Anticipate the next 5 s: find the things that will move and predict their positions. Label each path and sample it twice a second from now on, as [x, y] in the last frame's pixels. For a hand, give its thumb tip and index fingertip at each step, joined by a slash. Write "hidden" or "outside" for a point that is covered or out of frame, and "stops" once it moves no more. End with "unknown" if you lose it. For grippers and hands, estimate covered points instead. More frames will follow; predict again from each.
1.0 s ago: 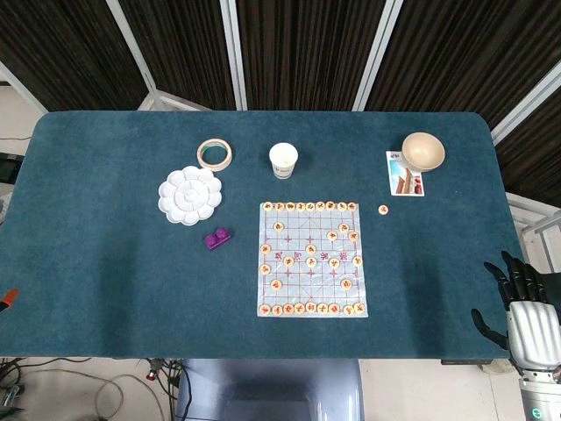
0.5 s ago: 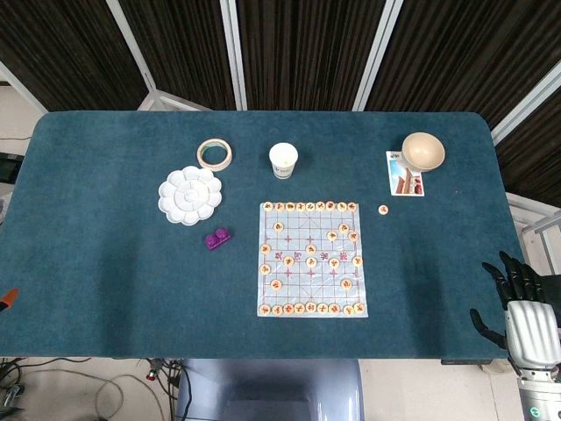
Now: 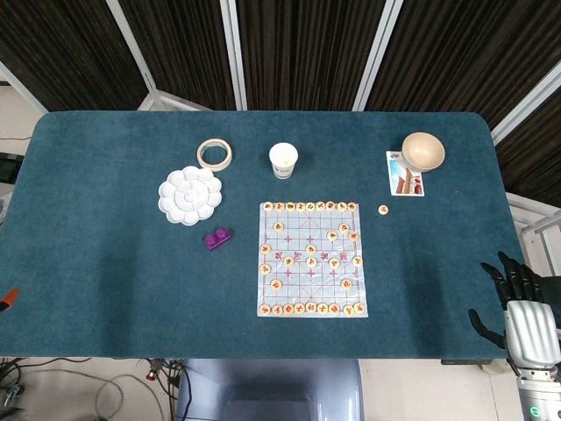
right five-fingered robot hand: [471, 310]/[482, 264] [458, 303]/[464, 256] [413, 277]/[410, 233] [367, 265]/[363, 235] [358, 267]/[354, 243] [360, 267]/[356, 246] [359, 269]/[356, 248] [358, 269]/[357, 252] stops

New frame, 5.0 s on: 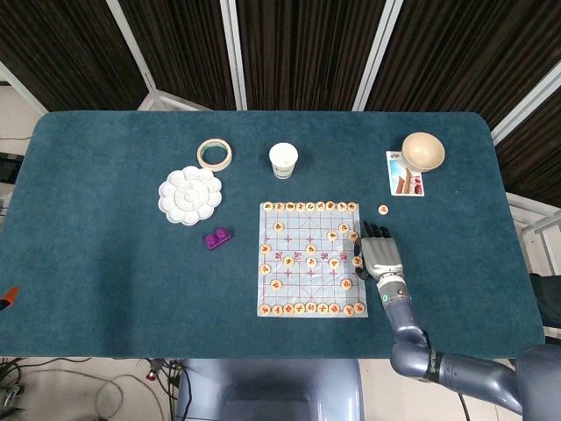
right five-fingered robot hand: [358, 268]/[357, 254] [358, 268]/[357, 255] [358, 266]/[356, 252] [355, 258]/[354, 245] [356, 257]/[355, 244] [353, 259]/[352, 245] [354, 259]/[353, 245] [353, 258]/[352, 245] [353, 258]/[352, 244] [353, 258]/[350, 240] [389, 256]/[388, 224]

